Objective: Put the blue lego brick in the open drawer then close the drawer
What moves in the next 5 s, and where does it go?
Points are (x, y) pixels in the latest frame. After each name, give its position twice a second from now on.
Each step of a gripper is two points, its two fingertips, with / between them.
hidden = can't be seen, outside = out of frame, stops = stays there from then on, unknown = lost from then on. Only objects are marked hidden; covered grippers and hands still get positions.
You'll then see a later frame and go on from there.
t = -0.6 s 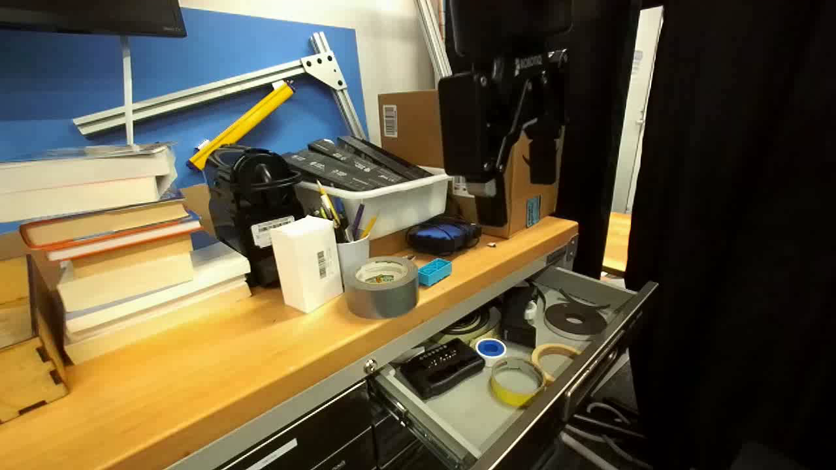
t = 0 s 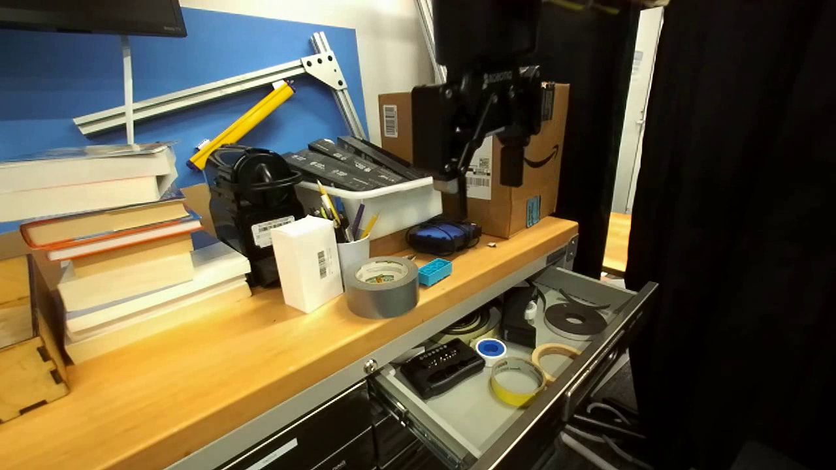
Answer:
blue lego brick: (435, 272) (435, 272) (435, 272) (435, 272) (435, 272) (455, 278) (483, 286) (512, 299) (542, 361) (556, 359) (555, 360)
gripper: (513, 183)/(462, 214) (477, 212)/(427, 232) (482, 234)/(433, 250) (475, 252)/(424, 262) (464, 263)/(415, 268) (452, 271)/(423, 272) (460, 272)/(440, 273) (524, 292)/(503, 296) (552, 322)/(515, 328) (600, 345)/(552, 360) (713, 386)/(685, 412)

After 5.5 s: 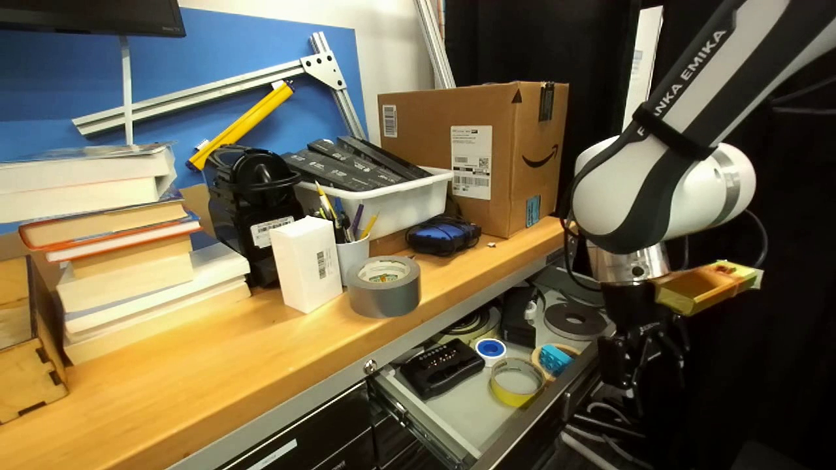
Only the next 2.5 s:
blue lego brick: (555, 360) (531, 347) (494, 327) (477, 319) hidden hidden
grey metal drawer with black front: (511, 363) (491, 352) (460, 336) (442, 327) (436, 322) (436, 322)
gripper: (675, 388)/(638, 413) (616, 353)/(572, 369) (578, 314)/(533, 326) (554, 310)/(509, 320) (542, 300)/(497, 307) (535, 322)/(486, 335)

